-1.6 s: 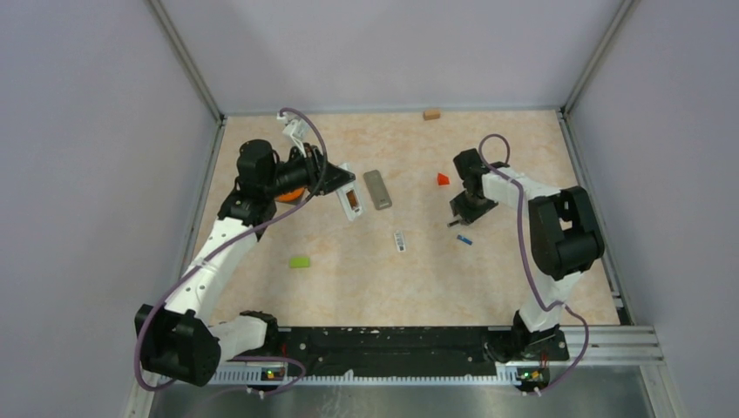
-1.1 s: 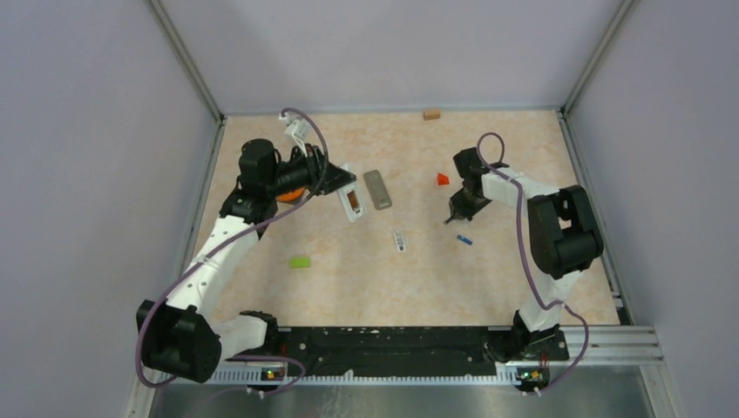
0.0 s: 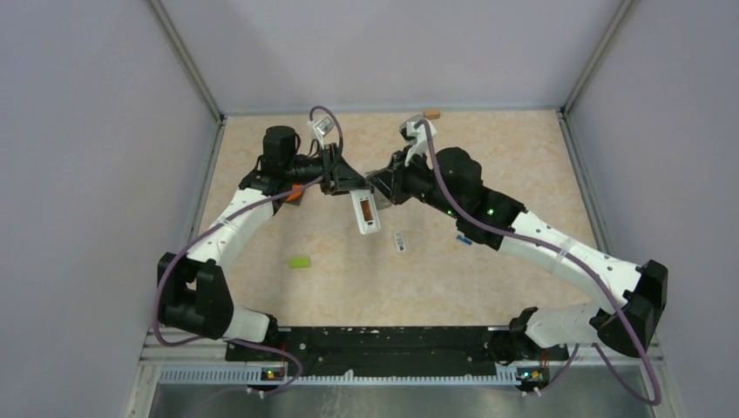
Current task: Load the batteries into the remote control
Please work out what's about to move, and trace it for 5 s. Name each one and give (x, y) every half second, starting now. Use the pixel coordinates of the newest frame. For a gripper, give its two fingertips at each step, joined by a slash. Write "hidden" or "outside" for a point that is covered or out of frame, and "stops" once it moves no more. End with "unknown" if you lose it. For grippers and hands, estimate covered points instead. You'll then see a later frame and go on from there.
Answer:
white remote control: (364, 207) (364, 207) (365, 207) (366, 204) (366, 202) (367, 200) (367, 192) (367, 180) stops
black battery: (371, 184) (369, 196) (368, 209) (370, 209) (371, 208) (371, 205) (371, 196) (373, 183) stops
robot's left gripper: (368, 187)/(371, 184) (369, 190)/(371, 187) (369, 187)/(372, 184) (369, 184)/(372, 180) (369, 183)/(372, 180) (369, 181)/(371, 178) (366, 171)/(369, 168) (364, 156)/(367, 153) (366, 157)/(369, 154) stops
robot's right gripper: (370, 176)/(371, 175) (364, 186)/(365, 185) (365, 196)/(366, 195) (366, 198)/(367, 198) (367, 199)/(371, 196) (361, 198)/(377, 188) (387, 167)/(403, 180) (376, 171)/(382, 196) (371, 169)/(377, 196) (370, 168)/(374, 191) (370, 171)/(373, 190)

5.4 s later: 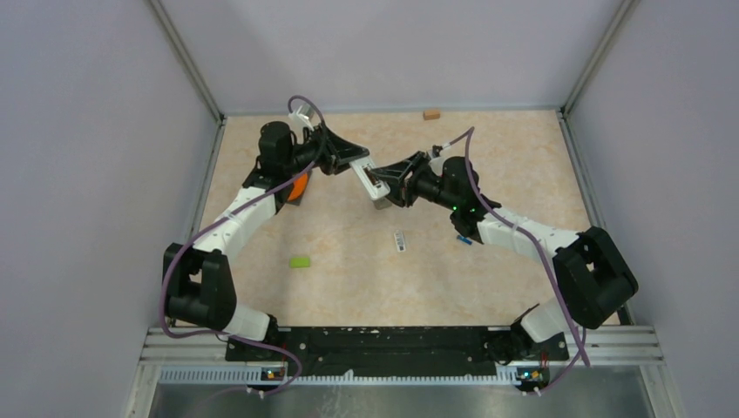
white remote control: (368, 174) (359, 175) (350, 175) (344, 174) (341, 172) (341, 173) (355, 181) (384, 194) (401, 198) stops
black battery: (373, 178) (364, 180) (355, 182) (348, 180) (346, 180) (346, 181) (359, 187) (388, 197) (406, 201) stops
blue battery: (464, 239) (464, 239) (464, 239) (464, 239) (464, 239) hidden hidden (425, 191) (411, 201) stops
robot's left gripper: (367, 155)/(369, 151) (366, 164)/(369, 161) (355, 158)/(358, 159) (341, 151)/(344, 152) (339, 152)/(342, 152) (338, 151)/(341, 151) (344, 155)/(347, 155) (393, 179)/(395, 176) (407, 178)/(408, 175) stops
robot's right gripper: (370, 174)/(371, 184) (375, 170)/(386, 185) (412, 196)/(433, 186) (449, 235)/(467, 225) (459, 243)/(469, 238) (464, 242)/(466, 241) (454, 230)/(456, 229) (417, 183)/(419, 183) (408, 199)/(410, 199) stops

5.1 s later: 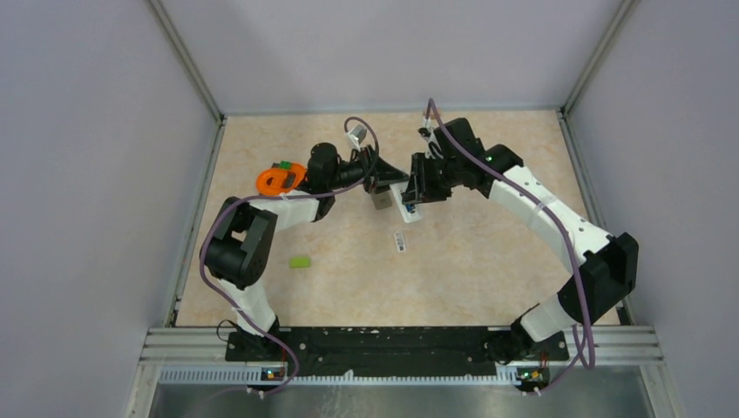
white remote control: (404, 199) (405, 191) (405, 173) (404, 166) (402, 163) (400, 162) (398, 162) (396, 165) (394, 169) (390, 170) (386, 169)
black battery: (410, 201) (411, 193) (411, 173) (409, 167) (408, 164) (406, 163) (403, 163) (401, 166) (399, 171) (395, 172) (391, 173)
blue battery: (409, 204) (408, 195) (408, 175) (407, 170) (405, 166) (403, 166) (400, 165) (398, 168) (396, 172) (392, 173) (388, 174)
robot's left gripper: (407, 179)/(408, 176) (408, 172)/(408, 167) (408, 154)/(407, 147) (408, 149)/(406, 142) (407, 148)/(406, 141) (406, 147)/(404, 140) (403, 145)/(402, 139) (402, 147)/(401, 140) (397, 150)/(398, 146) (389, 146)/(391, 142) (390, 147)/(391, 143)
robot's right gripper: (404, 201)/(412, 201) (406, 179)/(431, 182) (409, 166)/(428, 175) (408, 169)/(419, 175) (412, 166)/(420, 172) (411, 166)/(415, 171) (408, 170)/(411, 174) (407, 173)/(411, 177) (406, 181)/(413, 187) (411, 182)/(425, 190) (398, 177)/(412, 187)

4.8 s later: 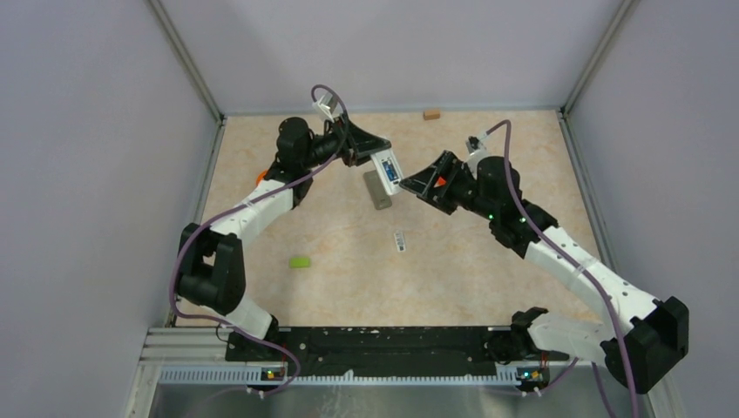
white remote control: (387, 169) (386, 171) (385, 172) (370, 172) (338, 178) (327, 181) (328, 183) (329, 185) (329, 187) (328, 189) (322, 184)
black battery: (391, 171) (390, 175) (389, 176) (375, 176) (343, 180) (333, 183) (334, 186) (335, 187) (335, 190) (334, 191) (328, 187)
blue battery: (388, 172) (387, 177) (386, 178) (371, 177) (340, 182) (329, 186) (330, 188) (331, 189) (331, 192) (331, 194) (325, 189)
small white battery cover: (400, 241) (400, 241) (400, 241) (400, 241) (400, 241) (400, 241) (411, 240) (432, 254) (433, 260) (431, 261) hidden
robot's left gripper: (389, 146)/(390, 142) (390, 147)/(391, 144) (389, 148)/(390, 145) (375, 148)/(376, 146) (329, 158)/(332, 154) (321, 161)/(324, 157) (321, 162)/(324, 159) (322, 163)/(325, 160) (323, 167)/(326, 164) (323, 168)/(326, 164) (313, 163)/(317, 160)
robot's right gripper: (402, 182)/(418, 192) (392, 177)/(404, 186) (390, 179)/(397, 184) (416, 163)/(434, 173) (393, 238)/(416, 237) (394, 239)/(414, 236) (409, 234)/(425, 233) (436, 247)/(448, 248) (439, 256)/(451, 257) (431, 251)/(451, 249) (435, 257)/(447, 241)

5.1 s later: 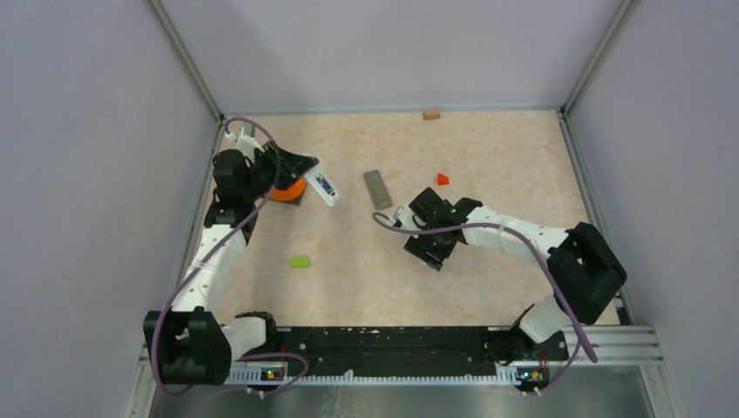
white remote control: (320, 182) (317, 179) (314, 176) (337, 181) (370, 191) (378, 191) stops
black battery: (326, 185) (323, 180) (321, 177) (343, 183) (375, 194) (383, 193) (383, 193) hidden hidden hidden hidden
blue battery: (323, 187) (321, 183) (319, 179) (340, 185) (372, 195) (381, 194) (381, 194) (381, 195) hidden hidden hidden
small white battery cover: hidden hidden hidden (413, 229) (401, 206) (393, 199) (385, 196) (383, 197) stops
robot's left gripper: (313, 162)/(316, 159) (307, 159)/(310, 155) (307, 156)/(310, 152) (318, 158)/(321, 154) (369, 168)/(372, 166) (380, 167)/(383, 166) (380, 168)/(384, 167) stops
robot's right gripper: (432, 265)/(442, 248) (436, 271)/(442, 255) (437, 269)/(440, 262) (430, 252)/(433, 246) (405, 216)/(410, 212) (394, 206)/(400, 203) (386, 203)/(392, 200) (385, 205)/(392, 202) stops

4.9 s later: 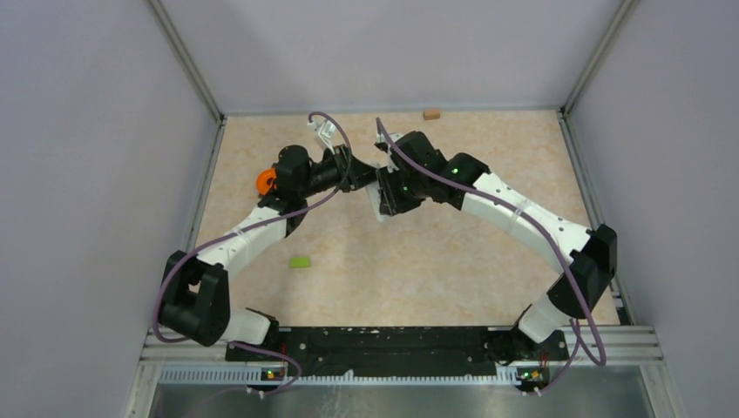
white remote control: (378, 195) (380, 198) (380, 199) (377, 198) (359, 200) (347, 198) (340, 195) (337, 194) (336, 194) (340, 181) (352, 162)
black battery: hidden hidden hidden hidden (364, 202) (353, 199) (346, 196) (343, 195) (342, 195) (346, 182) (357, 162)
blue battery: hidden hidden hidden hidden (360, 204) (350, 202) (343, 198) (341, 197) (340, 197) (344, 184) (355, 164)
small white battery cover: (383, 202) (385, 207) (388, 215) (416, 235) (429, 238) (430, 238) (430, 238) (430, 238) (430, 239) (399, 189) (361, 149)
robot's left gripper: (382, 173)/(385, 173) (384, 177)/(387, 175) (382, 178)/(385, 175) (383, 176)/(384, 173) (357, 182)/(359, 178) (345, 176)/(349, 172) (334, 175)/(337, 171) (333, 175)/(336, 171) (332, 174)/(335, 171) (333, 164)/(335, 160) (342, 141)/(342, 136)
robot's right gripper: (382, 210)/(389, 207) (381, 213)/(391, 209) (377, 212)/(393, 207) (374, 205)/(393, 200) (417, 214)/(437, 214) (419, 233)/(425, 232) (421, 243)/(426, 240) (421, 244)/(425, 242) (423, 244)/(423, 244) (395, 200)/(395, 200) (357, 139)/(357, 139)

